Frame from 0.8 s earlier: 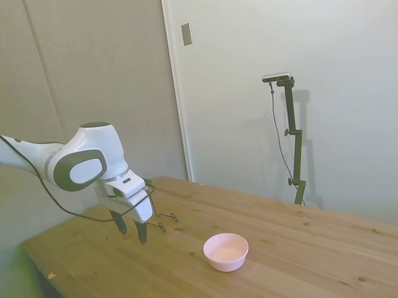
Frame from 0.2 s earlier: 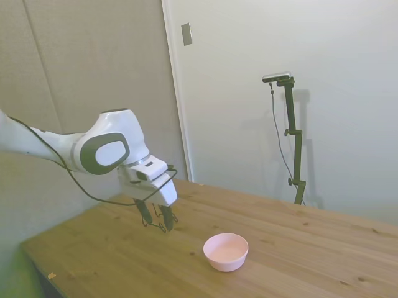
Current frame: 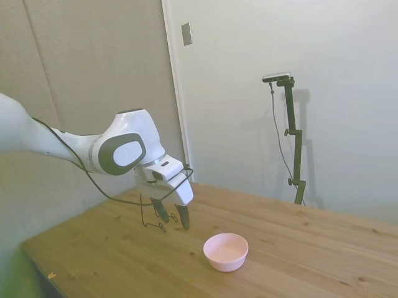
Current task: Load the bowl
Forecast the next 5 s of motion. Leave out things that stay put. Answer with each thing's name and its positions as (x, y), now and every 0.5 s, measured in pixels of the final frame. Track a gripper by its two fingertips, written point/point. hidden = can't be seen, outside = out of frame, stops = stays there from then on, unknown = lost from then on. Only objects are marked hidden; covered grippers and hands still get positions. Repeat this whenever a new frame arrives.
pink bowl: (226, 252) (226, 252) (226, 252) (226, 252) (227, 253) (227, 249) (206, 221) (180, 205) (165, 203) (157, 202) (157, 203)
robot gripper: (167, 223)/(187, 230) (197, 234)/(216, 243) (205, 243)/(223, 252) (209, 248)/(225, 257) (212, 249)/(222, 255) (212, 244)/(216, 247) (191, 215)/(193, 216) (167, 198)/(168, 199) (152, 194)/(153, 196) (145, 192)/(146, 193) (145, 194)/(146, 195)

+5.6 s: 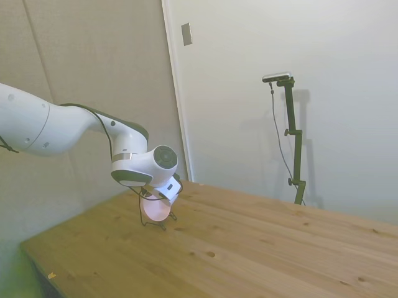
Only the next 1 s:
robot gripper: (144, 196)/(146, 197) (144, 196)/(150, 199) (147, 186)/(164, 192)

